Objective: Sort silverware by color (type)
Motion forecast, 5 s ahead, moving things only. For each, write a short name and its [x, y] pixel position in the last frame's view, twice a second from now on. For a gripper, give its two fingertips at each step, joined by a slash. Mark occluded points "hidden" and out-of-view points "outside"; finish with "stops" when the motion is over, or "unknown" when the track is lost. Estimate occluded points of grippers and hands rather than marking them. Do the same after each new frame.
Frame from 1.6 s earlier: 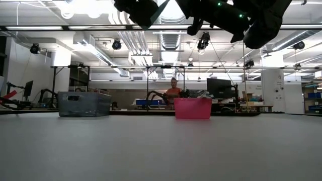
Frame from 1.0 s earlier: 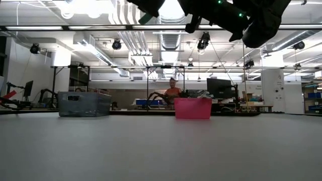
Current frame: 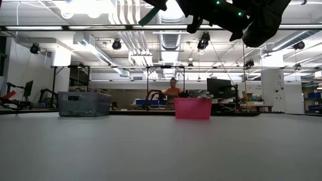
teal plastic utensil: [158, 8] [130, 10] [102, 13] hidden hidden hidden hidden hidden hidden hidden hidden
robot's left gripper: [160, 5]/[162, 6] [150, 1]/[151, 1] [92, 9]/[93, 8] outside outside outside outside outside outside outside outside
robot's right gripper: outside [164, 5]/[165, 9] [168, 16]/[169, 18] [172, 16]/[173, 18] stops

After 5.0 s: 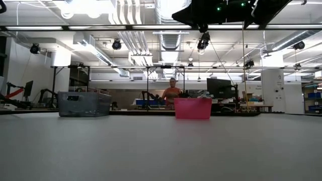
robot's left gripper: outside outside [73, 21]/[73, 19] [105, 38]/[105, 38] [109, 40]/[109, 40] [108, 41]/[108, 41] [96, 39]/[96, 39] [89, 37]/[89, 37] [83, 46]/[83, 46] [82, 51]/[82, 51] [86, 63]/[86, 63]
robot's right gripper: [172, 17]/[173, 18] [171, 18]/[172, 20] [171, 19]/[172, 20] [172, 33]/[173, 34] [175, 30]/[176, 31] [190, 31]/[190, 32] [212, 44]/[212, 45] [219, 44]/[219, 44] [222, 51]/[222, 51] [224, 56]/[224, 56] [225, 66]/[226, 67]

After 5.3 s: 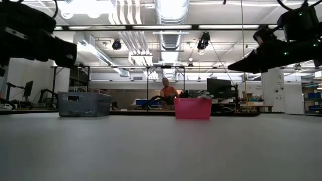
robot's left gripper: [76, 49]/[76, 49] [35, 19]/[35, 19] [37, 22]/[37, 22] [39, 25]/[39, 25] stops
robot's right gripper: [227, 70]/[227, 70] [232, 56]/[232, 56] [241, 51]/[240, 51] [244, 50]/[243, 50] stops

